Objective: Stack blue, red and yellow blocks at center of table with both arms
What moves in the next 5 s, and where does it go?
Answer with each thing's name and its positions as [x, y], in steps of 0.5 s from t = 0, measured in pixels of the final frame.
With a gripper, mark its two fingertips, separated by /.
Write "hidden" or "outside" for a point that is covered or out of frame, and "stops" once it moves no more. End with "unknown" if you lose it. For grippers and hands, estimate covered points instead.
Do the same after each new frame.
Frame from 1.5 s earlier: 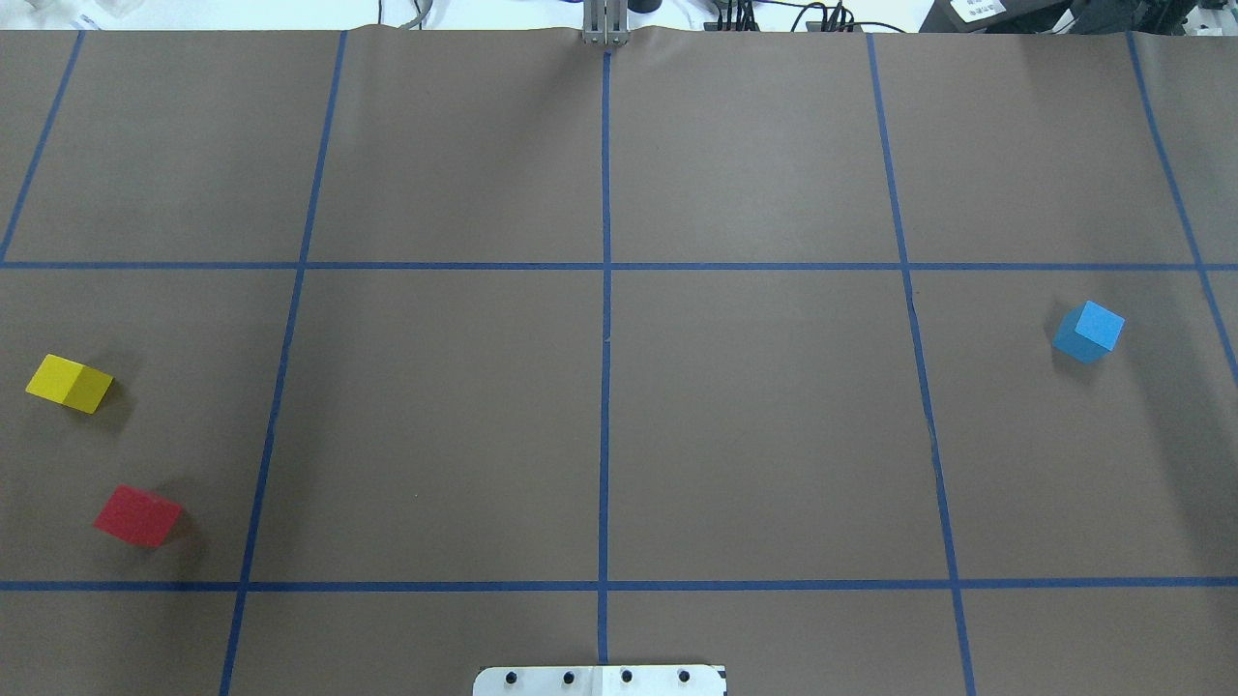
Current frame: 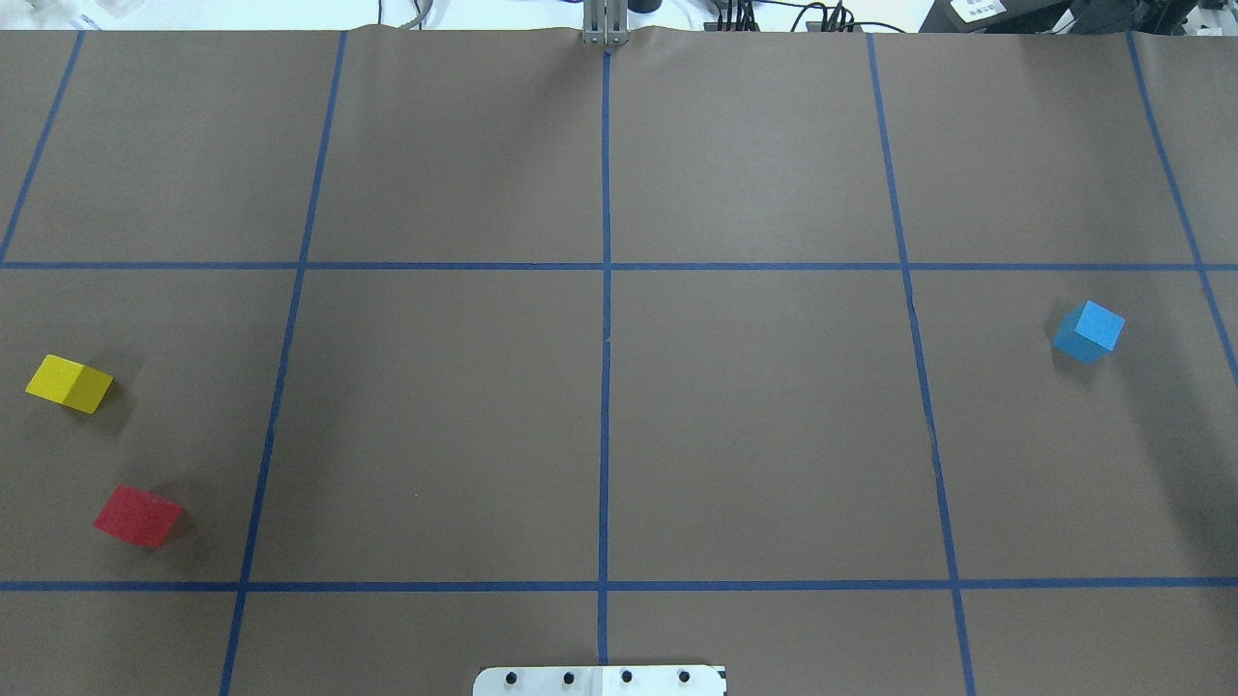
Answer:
blue block: [1087, 331] [1086, 331] [1086, 332] [1085, 333] [1066, 317] [1046, 301] [1025, 284] [882, 289] [723, 295] [625, 328] [607, 354]
robot's right gripper: outside outside [1106, 285]/[1146, 240] [1089, 323]/[1122, 277] [1076, 346]/[1108, 299] [1075, 357]/[1096, 324] [1027, 314]/[1046, 287] [891, 279]/[921, 261] [697, 304]/[738, 299] [605, 336]/[647, 336] [589, 364]/[629, 364]

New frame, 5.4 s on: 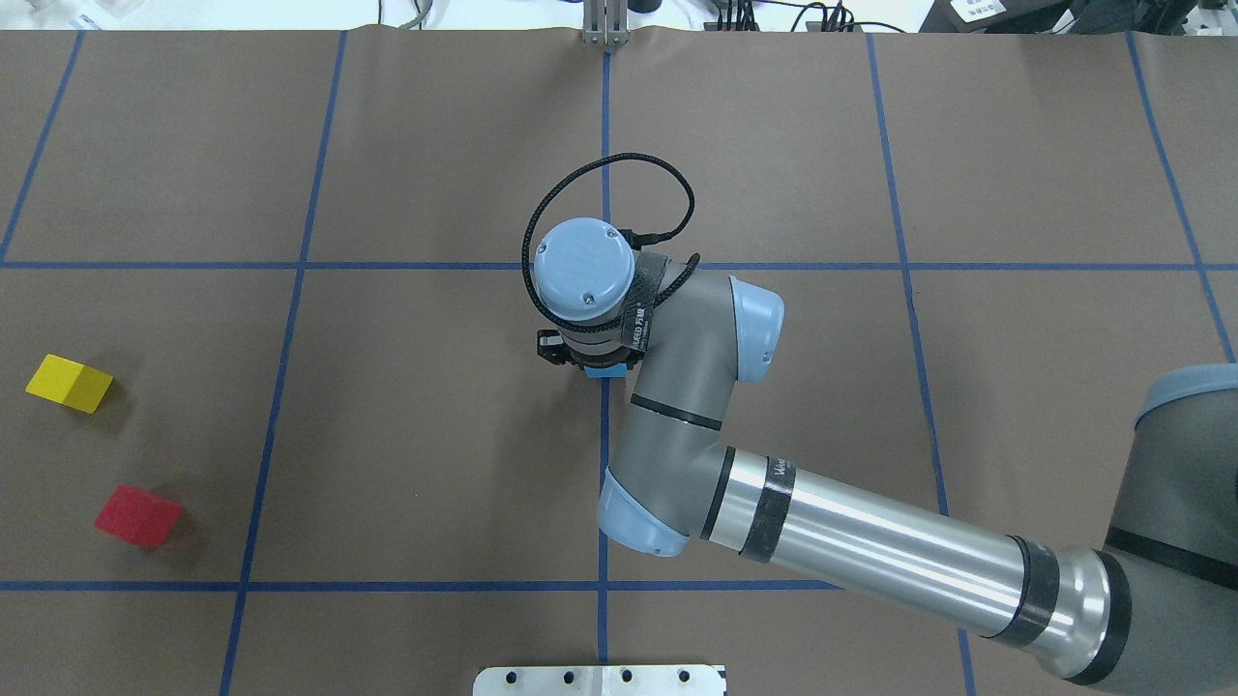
red block: [139, 516] [139, 516] [139, 516] [139, 516] [139, 516] [139, 516] [139, 516] [139, 516] [142, 516] [149, 515] [215, 468]
robot's left gripper: outside outside outside outside outside/[42, 306] [31, 373]/[95, 392] [85, 450]/[153, 471] [105, 491]/[171, 516] [114, 507]/[173, 532] [127, 511]/[168, 528] [155, 482]/[193, 494]
robot's right gripper: [585, 364]/[628, 362] [551, 345]/[624, 343] [625, 239]/[702, 234] [847, 153]/[923, 135] [1119, 128]/[1192, 95] outside outside outside outside outside outside

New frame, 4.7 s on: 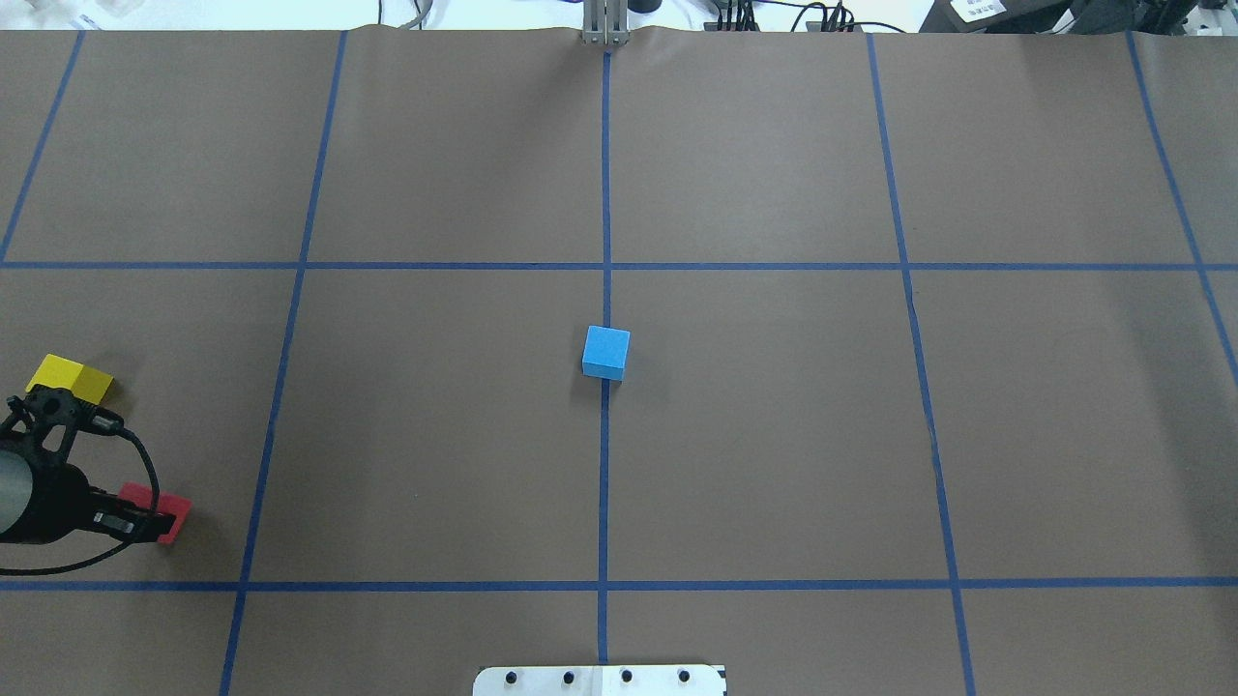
red block: [153, 514] [263, 433] [384, 369] [524, 338] [608, 326] stops
robot's left gripper: [134, 508]/[170, 523] [207, 440]/[246, 451] [384, 346]/[428, 354] [551, 304]/[596, 308] [595, 327]/[637, 335] [588, 333]/[630, 342] [587, 331]/[628, 340] [589, 330]/[630, 339] [586, 331]/[627, 341] [582, 334]/[624, 343] [579, 331]/[638, 344]

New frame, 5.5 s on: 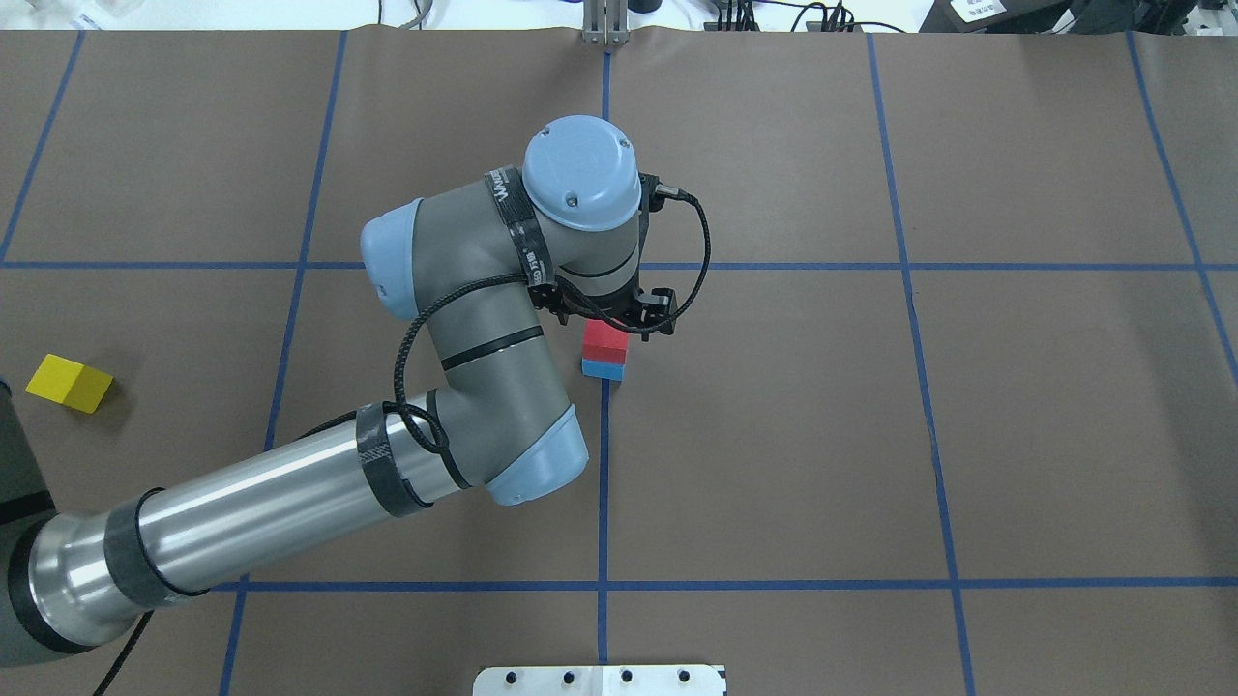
yellow block: [70, 383] [70, 383] [70, 383] [70, 383] [70, 383] [70, 383] [71, 383] [88, 381] [129, 364] [230, 320] [371, 291]
robot's left gripper: [569, 319]/[643, 334] [435, 272]/[511, 294] [147, 205]/[215, 243] outside/[56, 299] outside/[36, 337] [29, 355]/[94, 374] [32, 375]/[97, 395] [59, 381]/[108, 398] [106, 364]/[143, 378] [187, 302]/[231, 313] [344, 288]/[393, 293]

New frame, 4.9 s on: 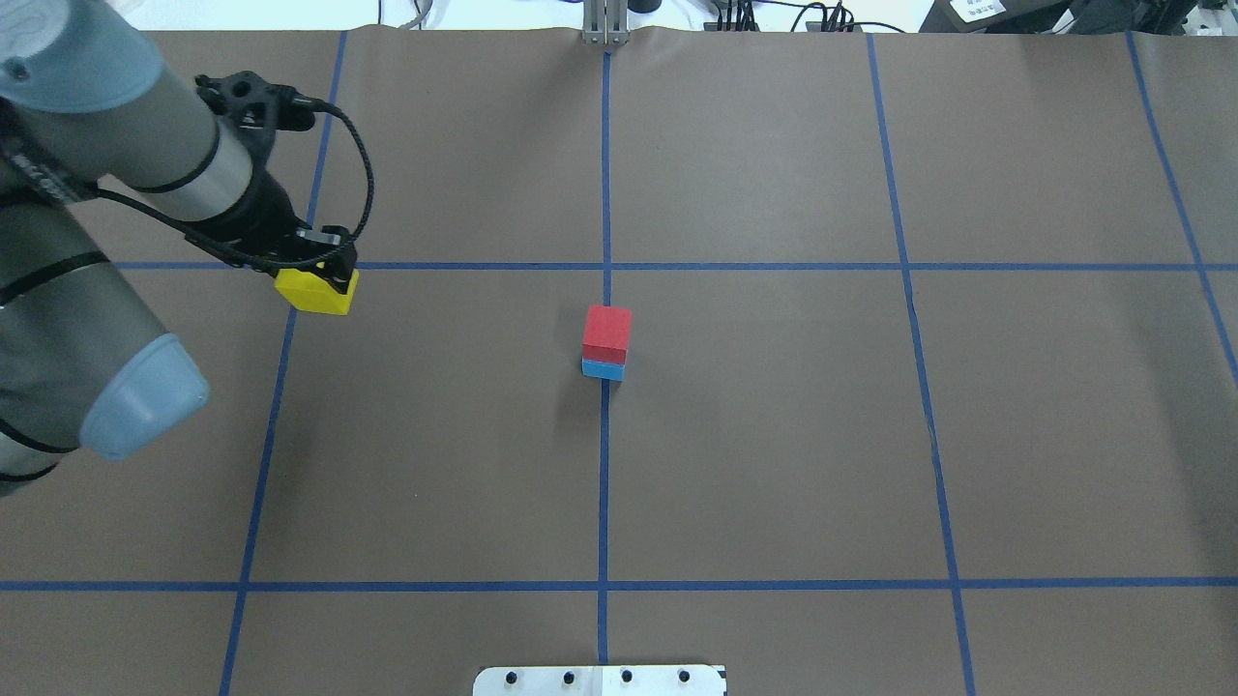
yellow block: [317, 286] [492, 301] [580, 301] [602, 308] [606, 318] [608, 326] stops
robot's left gripper: [289, 278]/[337, 285] [484, 300]/[533, 302] [559, 304]/[608, 306] [580, 306]/[628, 309] [583, 315]/[630, 318] [587, 325]/[636, 329] [585, 323]/[638, 329] [577, 302]/[647, 309] [517, 243]/[603, 252] [265, 195]/[349, 222] outside/[13, 223]

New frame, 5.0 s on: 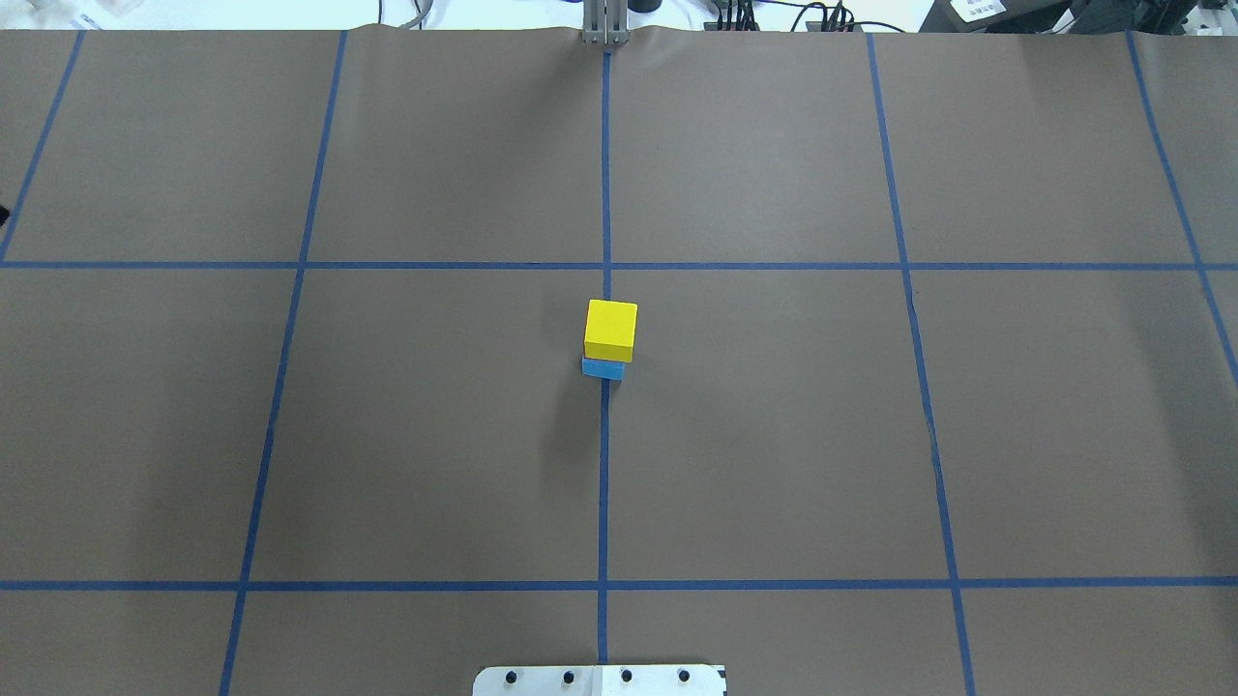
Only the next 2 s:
robot's left gripper: outside/[16, 222] outside outside stops

